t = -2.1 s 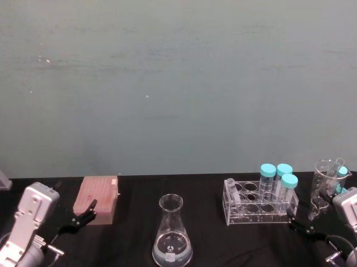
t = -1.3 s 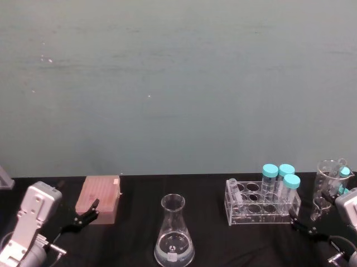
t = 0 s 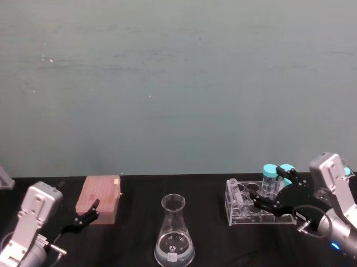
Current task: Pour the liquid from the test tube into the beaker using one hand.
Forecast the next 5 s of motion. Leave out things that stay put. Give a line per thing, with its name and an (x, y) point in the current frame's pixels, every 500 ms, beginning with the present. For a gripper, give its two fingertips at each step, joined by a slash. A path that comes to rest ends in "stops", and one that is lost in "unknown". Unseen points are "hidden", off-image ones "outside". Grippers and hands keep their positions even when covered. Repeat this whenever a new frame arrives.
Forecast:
right gripper: (250, 191)/(278, 169) (240, 192)/(264, 169) (233, 193)/(255, 170) (226, 194)/(247, 170) (222, 198)/(242, 173) (221, 200)/(241, 175) (222, 201)/(242, 177) (224, 203)/(244, 178) (224, 200)/(240, 180) (226, 197)/(237, 183) (229, 193)/(238, 187)

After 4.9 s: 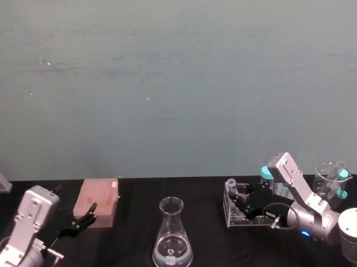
clear uncapped test tube: (235, 197) (236, 195) (237, 181) (237, 166) (226, 165) (215, 170) (205, 178) (197, 179) (194, 180) (190, 182) (188, 181)
right gripper: (229, 193)/(238, 187) (230, 191)/(239, 185) (230, 177)/(239, 170) (229, 161)/(239, 155) (218, 161)/(225, 152) (204, 170)/(210, 159) (193, 179)/(197, 168) (186, 182)/(189, 170) (182, 187)/(184, 174) (181, 191)/(180, 179) (181, 190)/(179, 178)

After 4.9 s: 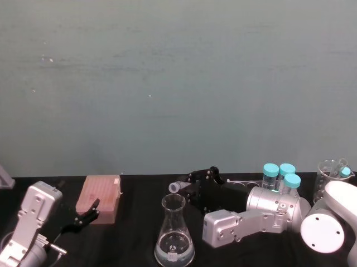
clear uncapped test tube: (188, 181) (190, 179) (191, 177) (191, 179) (191, 179) (190, 177) (191, 176) (189, 175) (189, 173) (208, 168) (224, 164)
right gripper: (181, 191)/(179, 179) (184, 187)/(181, 176) (186, 186)/(183, 176) (188, 187)/(184, 178) (188, 187)/(183, 179) (188, 185)/(182, 178) (189, 184)/(184, 177) (186, 183)/(181, 177) (186, 181)/(181, 174) (198, 168)/(202, 157) (216, 161)/(224, 152)

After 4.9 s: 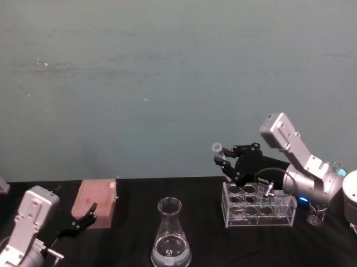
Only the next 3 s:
clear uncapped test tube: (224, 162) (226, 172) (231, 176) (235, 181) (234, 186) (235, 190) (237, 193)
right gripper: (215, 159)/(223, 150) (219, 170)/(228, 163) (224, 173)/(233, 166) (227, 177)/(235, 170) (226, 183)/(234, 176) (226, 183)/(235, 173) (225, 184)/(236, 170)

